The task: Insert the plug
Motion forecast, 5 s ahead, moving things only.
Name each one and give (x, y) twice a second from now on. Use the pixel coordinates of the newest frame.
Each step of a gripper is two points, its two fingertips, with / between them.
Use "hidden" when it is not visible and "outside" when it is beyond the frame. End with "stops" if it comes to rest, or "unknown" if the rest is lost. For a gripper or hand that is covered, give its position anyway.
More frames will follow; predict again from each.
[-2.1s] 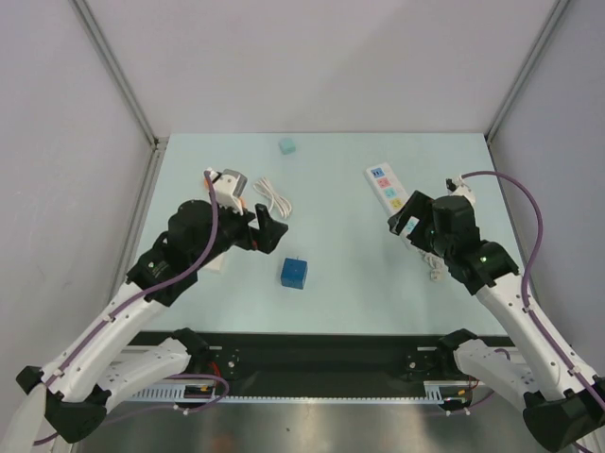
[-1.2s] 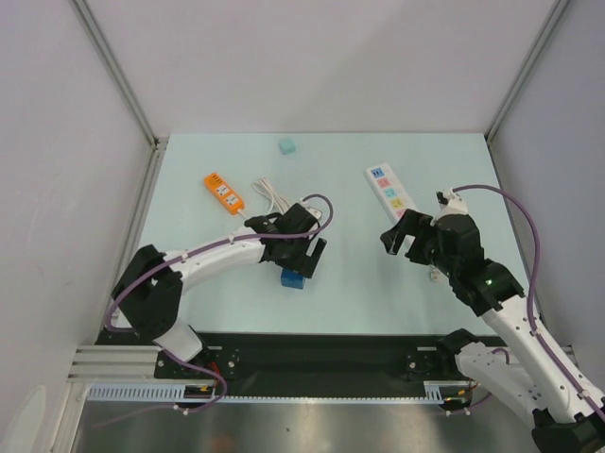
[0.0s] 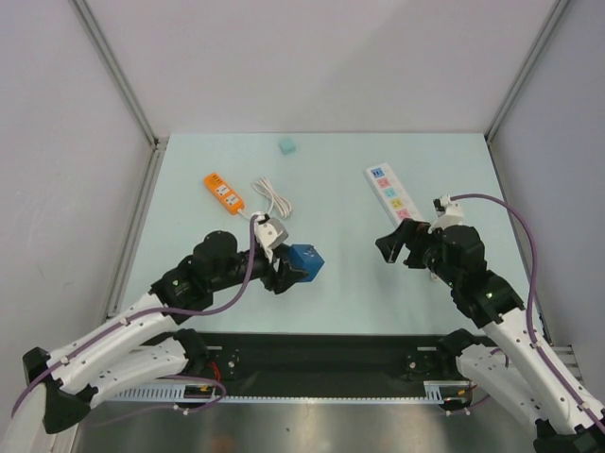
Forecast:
blue cube plug adapter: (304, 262) (315, 200) (315, 221) (312, 226) hidden hidden hidden hidden (408, 173) (370, 177) (359, 190)
white power strip with coloured sockets: (399, 205) (399, 205) (399, 205) (399, 205) (399, 205) (399, 205) (399, 205) (399, 205) (396, 206) (383, 216) (369, 229)
robot's left gripper: (296, 252)/(308, 270) (307, 198)/(320, 195) (310, 224)/(316, 211) (307, 229)/(313, 215) (303, 228)/(310, 214) (292, 220)/(305, 202) (270, 199)/(293, 191) (286, 228)/(309, 225) (278, 232)/(303, 229) (270, 224)/(295, 222) (266, 221)/(292, 221)
robot's right gripper: (378, 241)/(406, 243) (345, 220)/(380, 206) (321, 238)/(341, 213) (309, 240)/(323, 218) (307, 231)/(315, 218) (324, 233)/(336, 220) (413, 182)/(438, 181) (430, 193)/(452, 194) (407, 170)/(426, 171) (356, 176)/(372, 170) (349, 196)/(367, 192)

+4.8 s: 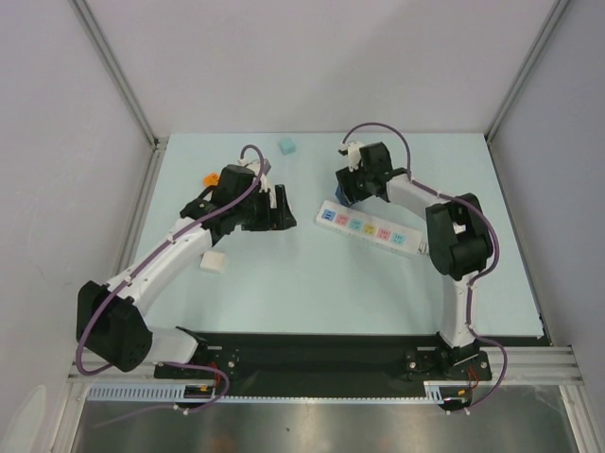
blue cube plug adapter: (348, 193) (378, 194) (400, 221) (404, 234) (403, 235) (403, 235) (400, 236) (399, 238) (399, 238) (400, 237) (403, 234)
robot's left gripper: (269, 223)/(294, 222) (257, 220)/(284, 222) stops
robot's right gripper: (345, 197)/(360, 190) (373, 188)/(394, 192) (392, 220)/(413, 228) (397, 228)/(417, 236) (396, 227)/(416, 236) (395, 228)/(415, 236) (393, 232)/(413, 238) (391, 235)/(411, 242) (390, 239)/(410, 245) (389, 234)/(415, 242) (428, 212)/(454, 230)

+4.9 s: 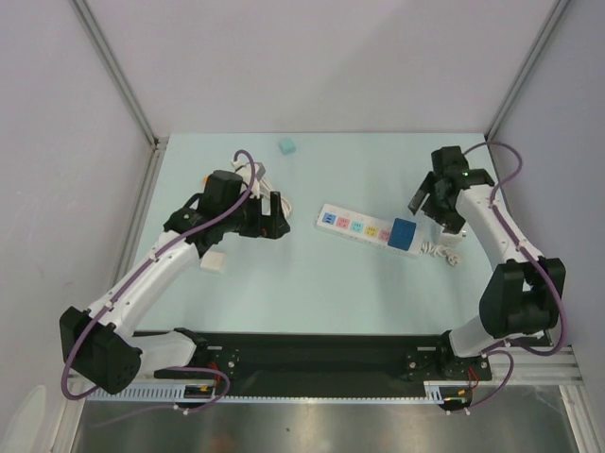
white cube plug adapter: (451, 232) (451, 232) (451, 232) (450, 232) (448, 228) (408, 197) (362, 232) (359, 244) (350, 227) (332, 188) (312, 175)
robot's left gripper: (258, 224)/(288, 227) (258, 225)/(288, 228) (259, 223)/(288, 227) (259, 223)/(289, 226) (262, 222)/(290, 226) (278, 206)/(300, 214) (273, 206)/(294, 230) (255, 205)/(278, 232) (291, 211)/(292, 248) (282, 184)/(267, 223) (281, 166)/(271, 200)
robot's right gripper: (417, 214)/(444, 230) (449, 220)/(467, 244) (448, 217)/(462, 242) (451, 219)/(460, 244) (454, 221)/(461, 238) (428, 176)/(438, 192) (352, 227)/(364, 212) (355, 255)/(367, 227) (348, 234)/(356, 206) (341, 195)/(344, 165) (319, 180)/(324, 154)

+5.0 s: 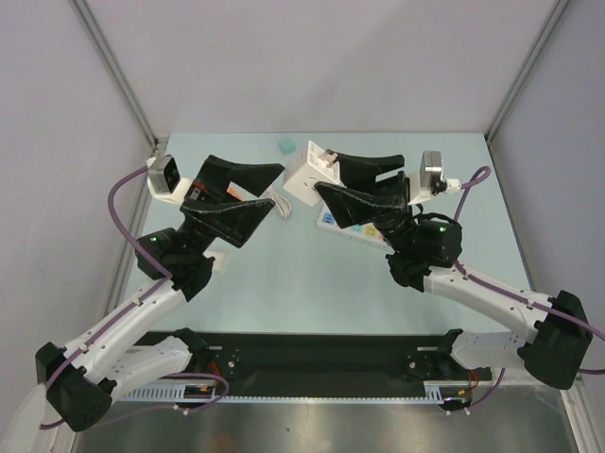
white cube plug adapter: (311, 174) (304, 175) (301, 179) (312, 190) (313, 221) (319, 241) (321, 244) (318, 243) (323, 239) (339, 194) (329, 208)
robot's left gripper: (281, 166)/(271, 199) (286, 165)/(284, 192) (293, 169)/(290, 196) (302, 178)/(299, 197) (305, 210)/(304, 228) (315, 231)/(315, 246) (316, 233)/(315, 248) (316, 229)/(314, 244) (319, 227)/(318, 240) (328, 179)/(344, 183) (322, 205)/(341, 209)
robot's right gripper: (318, 179)/(324, 153) (310, 180)/(317, 154) (307, 184)/(314, 159) (317, 192)/(322, 169) (349, 217)/(355, 186) (331, 246)/(329, 216) (324, 248)/(324, 231) (322, 244)/(322, 228) (324, 241)/(324, 224) (390, 214)/(410, 210) (391, 228)/(423, 231)

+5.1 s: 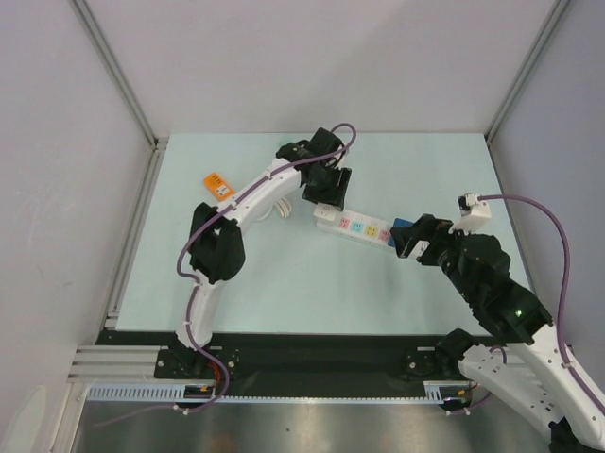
white cube plug adapter: (327, 211) (332, 216) (334, 215) (336, 214) (337, 212) (337, 212) (337, 212) (338, 211) (341, 213) (340, 216) (339, 220)
robot's left gripper: (323, 204)/(342, 209) (329, 209)/(347, 213) (333, 212)/(351, 215) (333, 208)/(351, 212) (334, 207)/(352, 212) (334, 206)/(352, 211) (334, 206)/(353, 211) (335, 204)/(354, 208) (338, 202)/(357, 207) (338, 203)/(356, 207) (335, 208)/(354, 211)
robot's right gripper: (393, 228)/(424, 232) (394, 231)/(427, 234) (393, 230)/(424, 236) (392, 232)/(421, 238) (391, 235)/(418, 241) (395, 232)/(422, 240) (406, 223)/(418, 228) (405, 224)/(408, 225) stops

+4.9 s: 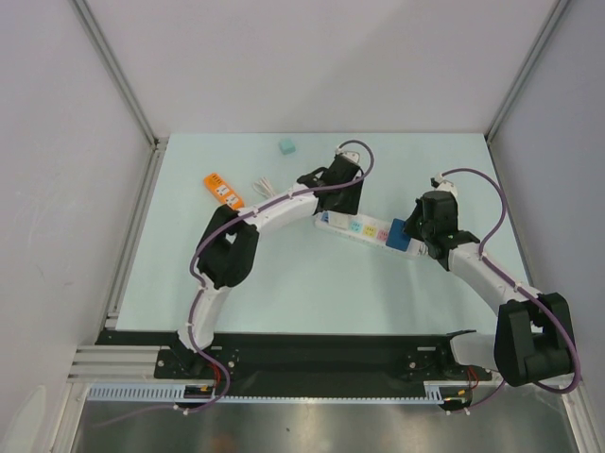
white power strip with coloured sockets: (369, 231) (369, 233) (369, 235) (369, 236) (369, 238) (370, 240) (372, 244) (373, 248) stops
robot's left gripper: (336, 207)/(355, 210) (335, 209)/(354, 212) (333, 216)/(353, 218) (334, 216)/(354, 219) (333, 218)/(353, 220) (333, 224)/(353, 225) (333, 233)/(353, 232) (333, 233)/(354, 232) (336, 254)/(367, 262) (331, 240)/(363, 250) (254, 224)/(287, 222)
robot's right gripper: (406, 224)/(406, 224) (406, 223)/(406, 223) (406, 223)/(406, 223) (406, 223)/(406, 223) (406, 223)/(406, 223) (407, 224)/(407, 224) (407, 224)/(407, 224) (408, 225)/(408, 225) (399, 224)/(412, 229) (397, 212)/(411, 216) (354, 234)/(355, 234)

